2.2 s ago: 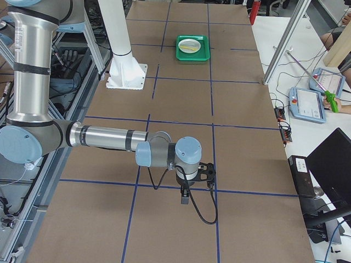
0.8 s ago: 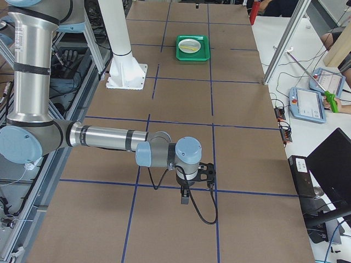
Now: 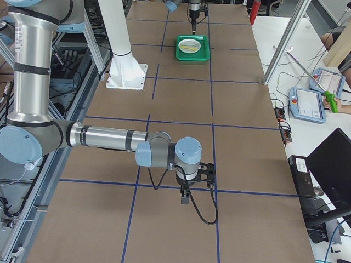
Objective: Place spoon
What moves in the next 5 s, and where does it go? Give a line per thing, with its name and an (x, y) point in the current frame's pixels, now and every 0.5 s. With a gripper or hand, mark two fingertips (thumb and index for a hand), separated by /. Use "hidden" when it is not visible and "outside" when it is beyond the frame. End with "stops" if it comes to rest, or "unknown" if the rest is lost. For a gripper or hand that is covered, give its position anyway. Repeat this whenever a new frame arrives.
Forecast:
yellow plastic spoon: (189, 48) (189, 48) (189, 48) (189, 48) (189, 48) (189, 47) (189, 45) (190, 43) (191, 38) (192, 46) (191, 53)
reacher stick with green handle: (317, 83) (317, 83) (317, 83) (317, 82) (320, 82) stops
person's hand: (330, 98)/(324, 101) (330, 98)/(324, 101) (330, 98)/(324, 101) (330, 98)/(324, 101) (333, 98)/(327, 101) (338, 100)/(332, 103) (342, 104)/(336, 108) (344, 106)/(339, 110) (345, 105)/(340, 110) stops
robot's left gripper: (192, 31)/(192, 37) (190, 40)/(190, 46) (188, 45)/(188, 50) (187, 47)/(187, 52) (187, 48)/(187, 52) (187, 49)/(187, 52) (187, 49)/(187, 50) (187, 43)/(187, 44) (190, 41)/(190, 42) (191, 49)/(191, 50) (189, 56)/(189, 57)

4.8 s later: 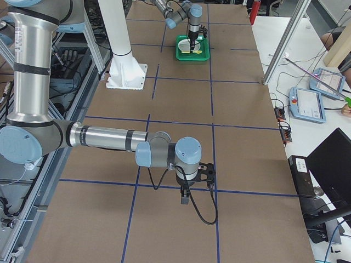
reacher stick with green handle: (322, 83) (320, 85) (319, 86) (318, 87) stops
robot's left gripper: (190, 54)/(190, 55) (187, 56)/(187, 58) (190, 46)/(190, 52) (204, 25)/(204, 31) (207, 10)/(205, 16) (202, 1)/(199, 6) (196, 0)/(194, 5) outside/(195, 3) outside/(194, 2) stops

